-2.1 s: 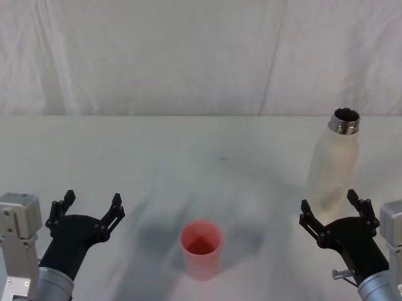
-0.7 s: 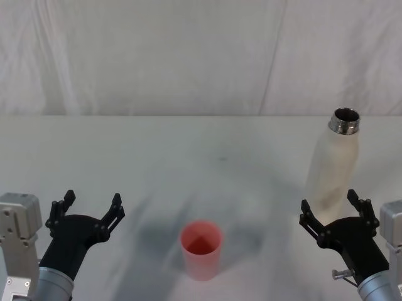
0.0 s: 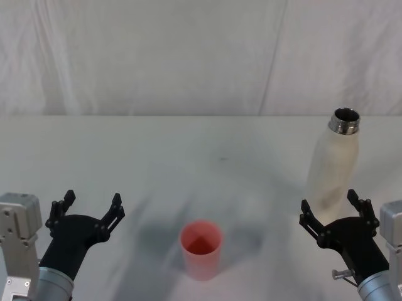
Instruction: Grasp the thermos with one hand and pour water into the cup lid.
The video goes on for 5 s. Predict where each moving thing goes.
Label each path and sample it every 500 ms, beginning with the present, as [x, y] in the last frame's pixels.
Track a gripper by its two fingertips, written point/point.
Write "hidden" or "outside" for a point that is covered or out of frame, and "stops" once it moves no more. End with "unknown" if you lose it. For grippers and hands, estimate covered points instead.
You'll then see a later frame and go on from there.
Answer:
robot's right gripper: [301, 198]/[345, 190] [301, 198]/[345, 190] [301, 198]/[345, 190] [301, 198]/[345, 190] [301, 199]/[344, 191] [303, 198]/[345, 191] [309, 190]/[349, 185] [308, 188]/[347, 182] [307, 189]/[344, 183] [306, 186]/[343, 181] [303, 183]/[340, 177]

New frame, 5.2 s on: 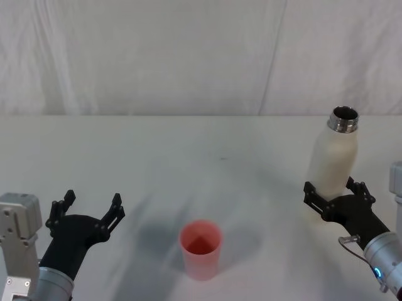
white thermos: [332, 168] [328, 167] [329, 165] [330, 164] [331, 164] [331, 164] [331, 161] [332, 154] [328, 153] [316, 161] [305, 170]
robot's right gripper: [302, 182]/[339, 176] [298, 178]/[334, 172] [297, 173]/[333, 168] [298, 173]/[335, 169] [299, 173]/[334, 169] [299, 173]/[334, 169] [300, 173]/[334, 168] [302, 162]/[339, 152] [302, 164]/[341, 146] [298, 173]/[336, 148] [293, 182]/[327, 154]

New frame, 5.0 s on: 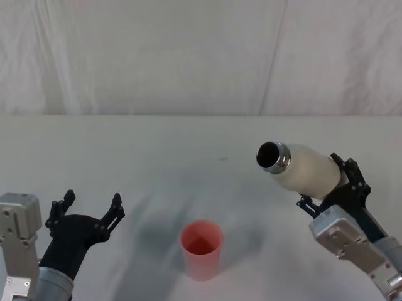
white thermos: [305, 170] [295, 182] [293, 185] [290, 187] [286, 189] [282, 189] [277, 189] [275, 190] [273, 191] [271, 191] [267, 192]
robot's right gripper: [293, 182]/[327, 154] [289, 190]/[318, 160] [283, 190]/[310, 160] [274, 200]/[297, 168] [274, 200]/[292, 167] [274, 193]/[291, 160] [271, 193]/[286, 159] [271, 193]/[285, 160] [269, 193]/[281, 160] [268, 194]/[281, 160] [263, 196]/[275, 163]

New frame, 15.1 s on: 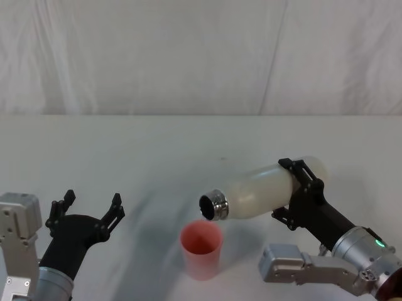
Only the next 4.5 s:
white thermos: [265, 189] [272, 179] [301, 164] [339, 158] [345, 159] [342, 163] [340, 166] [334, 165] [330, 163] [329, 162]
robot's right gripper: [260, 194]/[275, 160] [267, 190]/[291, 154] [289, 180]/[320, 147] [318, 176]/[356, 151] [320, 182]/[358, 162] [323, 181]/[361, 166] [310, 182]/[345, 168] [301, 174]/[333, 165] [300, 174]/[332, 167] [298, 175]/[330, 166]

